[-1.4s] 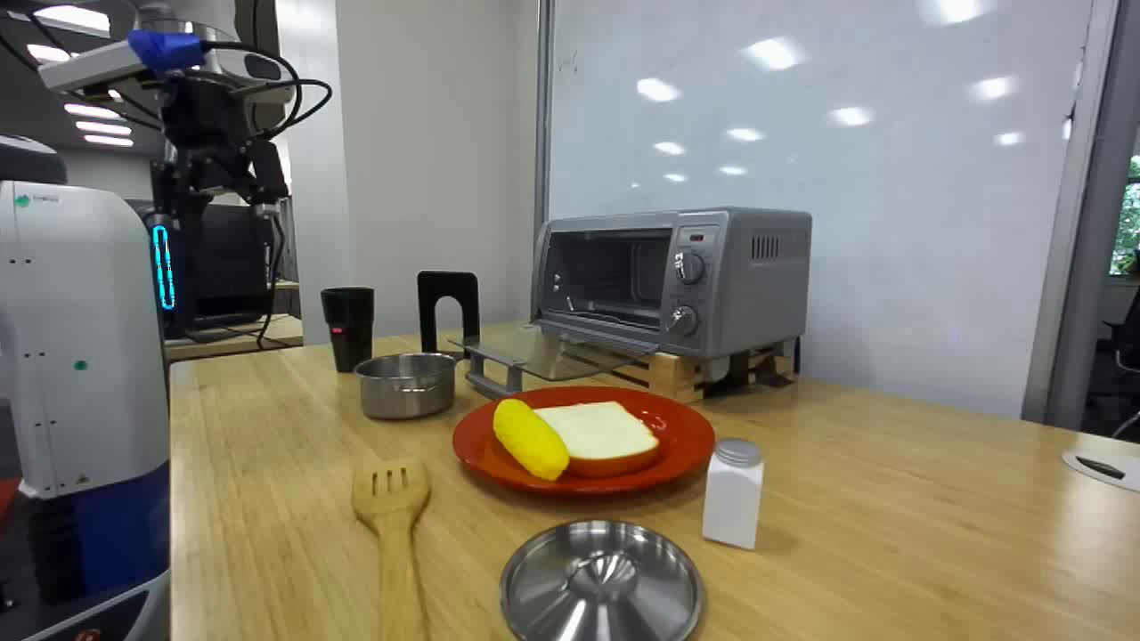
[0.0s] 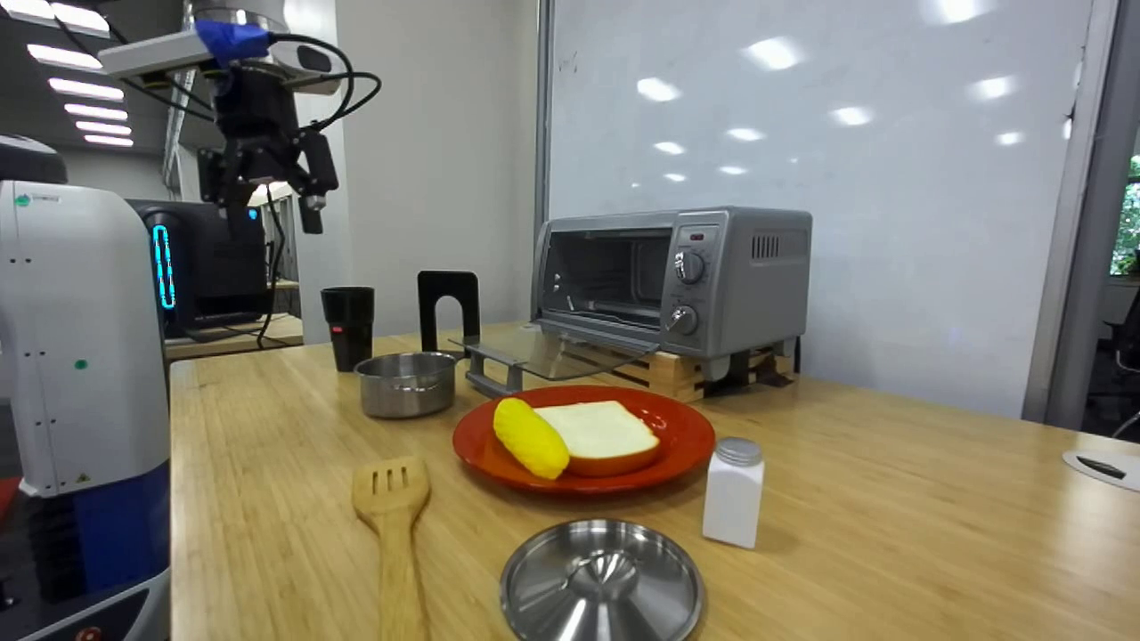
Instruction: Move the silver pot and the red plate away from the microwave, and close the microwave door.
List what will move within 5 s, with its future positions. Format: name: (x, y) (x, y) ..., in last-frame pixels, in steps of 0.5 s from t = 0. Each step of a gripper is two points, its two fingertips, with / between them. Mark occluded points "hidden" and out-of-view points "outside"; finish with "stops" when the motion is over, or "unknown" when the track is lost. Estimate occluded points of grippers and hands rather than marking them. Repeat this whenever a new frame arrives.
silver pot: (406, 385) (406, 385) (406, 385) (406, 385) (406, 385) (400, 383) (362, 378) (349, 377) (341, 377) (333, 377) (326, 377)
gripper: (308, 234)/(242, 242) (391, 256)/(316, 261) (420, 314)/(345, 317) (416, 354)/(344, 355) (394, 374)/(322, 375) (367, 390)/(293, 390) (321, 395)/(242, 396) (292, 393)/(210, 398) (299, 383)/(219, 390) (290, 383)/(210, 387) (285, 334)/(206, 336)

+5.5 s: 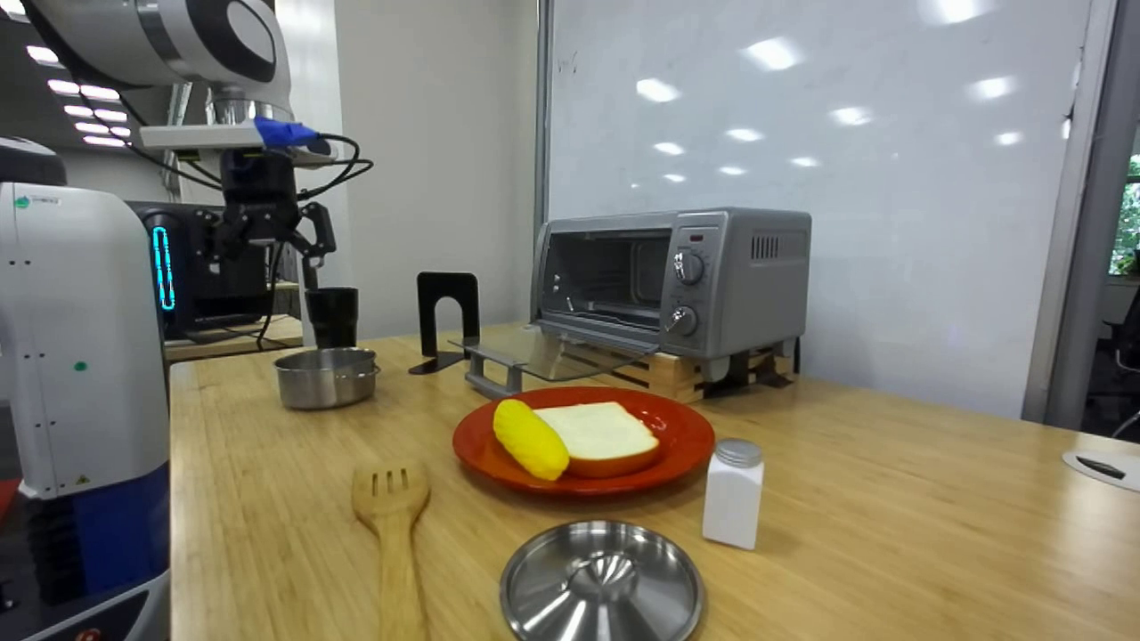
red plate: (584, 440) (584, 440) (584, 440) (584, 440) (584, 440) (584, 440) (584, 440) (584, 440) (605, 444) (619, 449) (632, 453)
yellow corn cob: (529, 438) (529, 438) (529, 438) (529, 438) (529, 438) (529, 438) (529, 438) (529, 438) (556, 444) (575, 450) (594, 456)
slice of bread: (595, 436) (595, 436) (595, 436) (595, 436) (595, 436) (595, 436) (595, 436) (595, 436) (617, 439) (631, 442) (645, 444)
gripper: (309, 288)/(234, 293) (377, 293)/(308, 296) (401, 327)/(355, 325) (399, 350)/(391, 349) (418, 383)/(418, 383) (440, 398)/(439, 398) (446, 413)/(446, 413) (459, 419)/(458, 419) (477, 430)/(476, 429) (491, 433)/(490, 433) (500, 425)/(499, 425)

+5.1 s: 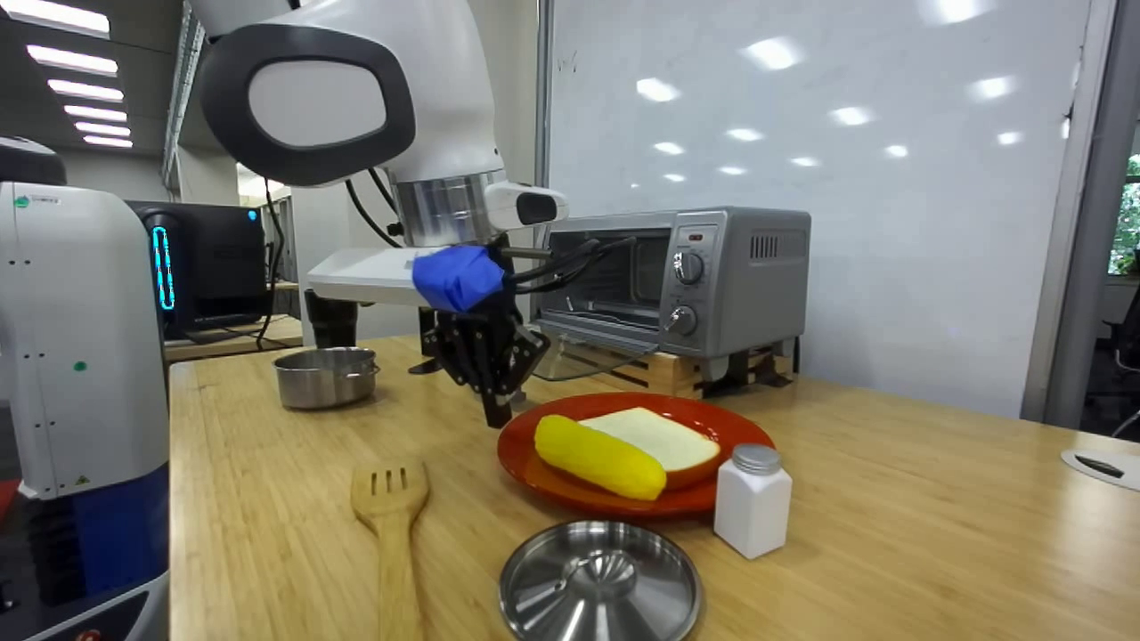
red plate: (636, 454) (636, 454) (636, 454) (637, 454) (653, 455) (671, 458) stops
yellow corn cob: (598, 458) (598, 458) (598, 458) (600, 458) (623, 461) (649, 464) (661, 467) stops
slice of bread: (648, 445) (648, 445) (648, 445) (649, 445) (664, 447) (679, 448) stops
white salt shaker: (753, 502) (753, 502) (753, 502) (754, 502) (766, 508) (778, 515) stops
gripper: (499, 424)/(498, 424) (460, 407)/(459, 407) (452, 416)/(451, 416) (474, 437)/(474, 437) (501, 456)/(500, 456) (514, 456)/(513, 456) (531, 457)/(530, 457) (422, 417)/(421, 417) (346, 390)/(345, 390) (381, 389)/(380, 389) (391, 386)/(390, 387)

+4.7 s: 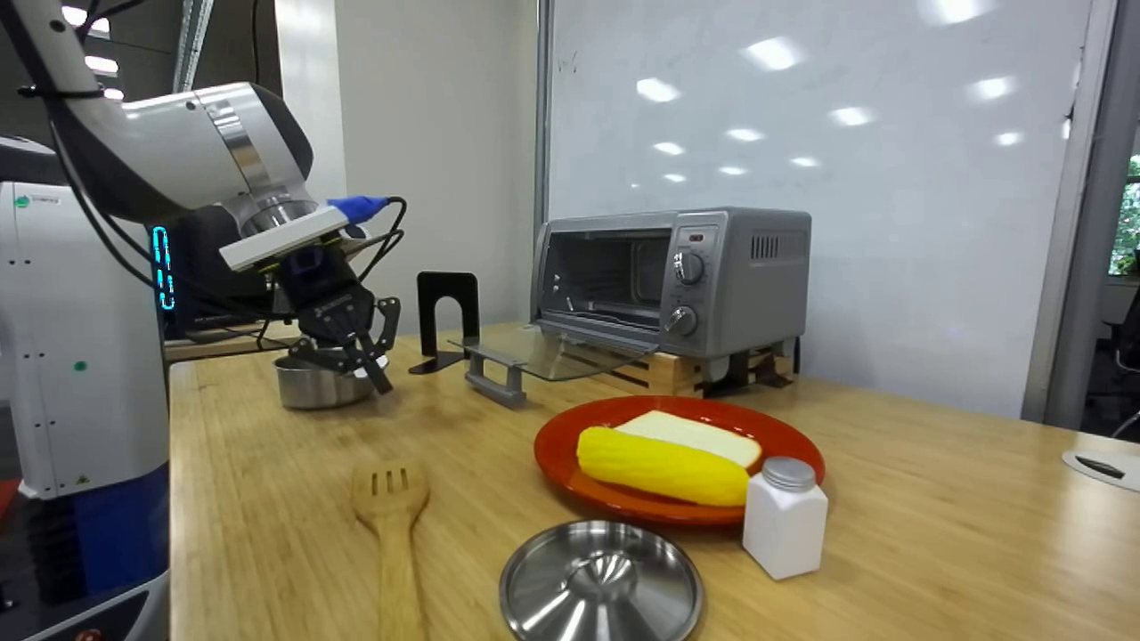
gripper: (386, 391)/(385, 391) (390, 386)/(390, 386) (392, 384)/(392, 384) (422, 358)/(421, 358) (445, 352)/(445, 353) (464, 360)/(463, 360) (475, 369)/(474, 369) (477, 364)/(477, 364) (482, 365)/(481, 365) (485, 368)/(485, 369) (490, 370)/(490, 370)

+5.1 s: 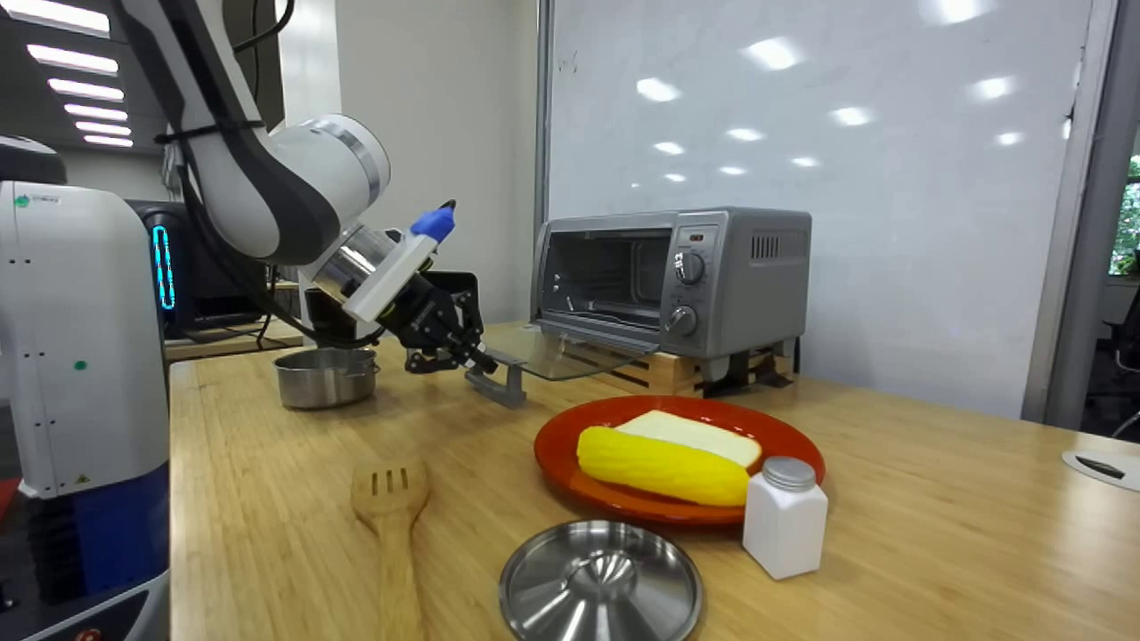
glass oven door with grey handle: (545, 354) (547, 342) (550, 327) (557, 305) (569, 293) (577, 286) (575, 294) (562, 321) (549, 347) stops
gripper: (490, 370)/(490, 370) (490, 357)/(490, 357) (493, 328)/(492, 329) (516, 289)/(516, 290) (536, 268)/(536, 268) (544, 244)/(543, 244) (569, 202)/(569, 202) (512, 238)/(511, 238) (445, 301)/(444, 301) (439, 375)/(439, 375) (469, 386)/(469, 386)

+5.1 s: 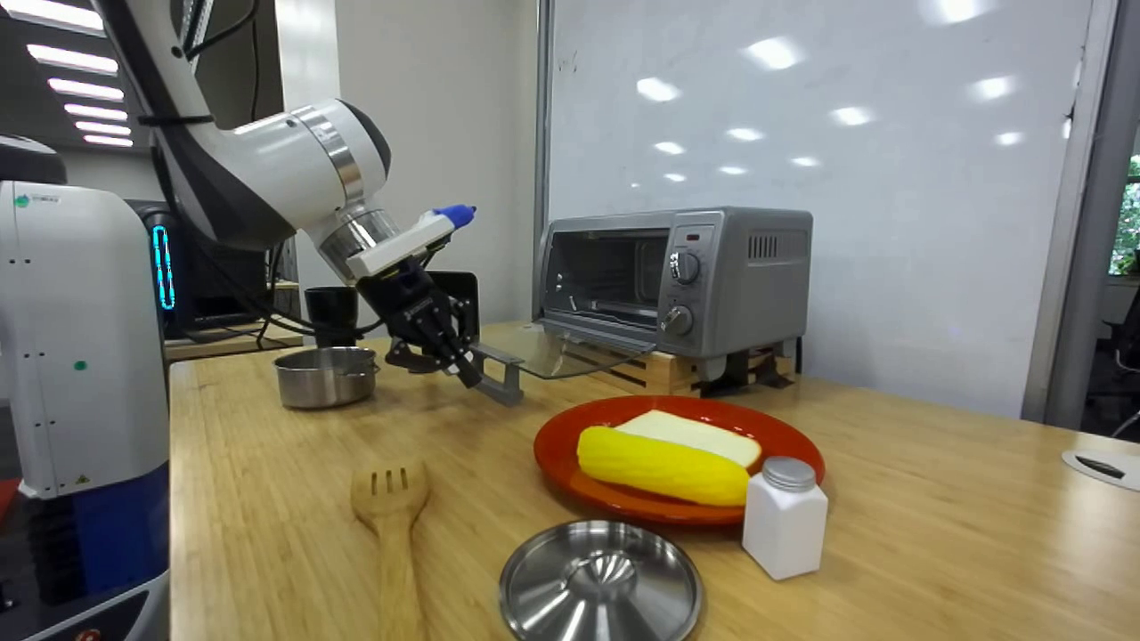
glass oven door with grey handle: (545, 354) (545, 354) (545, 354) (545, 354) (547, 343) (549, 332) (554, 313) (559, 304) (567, 296) (581, 283) (591, 280)
gripper: (473, 383)/(473, 384) (483, 374)/(483, 374) (492, 368)/(491, 368) (498, 371)/(497, 372) (502, 371)/(501, 371) (502, 338)/(501, 338) (512, 293)/(512, 294) (517, 286)/(516, 286) (527, 275)/(527, 275) (551, 249)/(550, 249) (566, 239)/(566, 239)

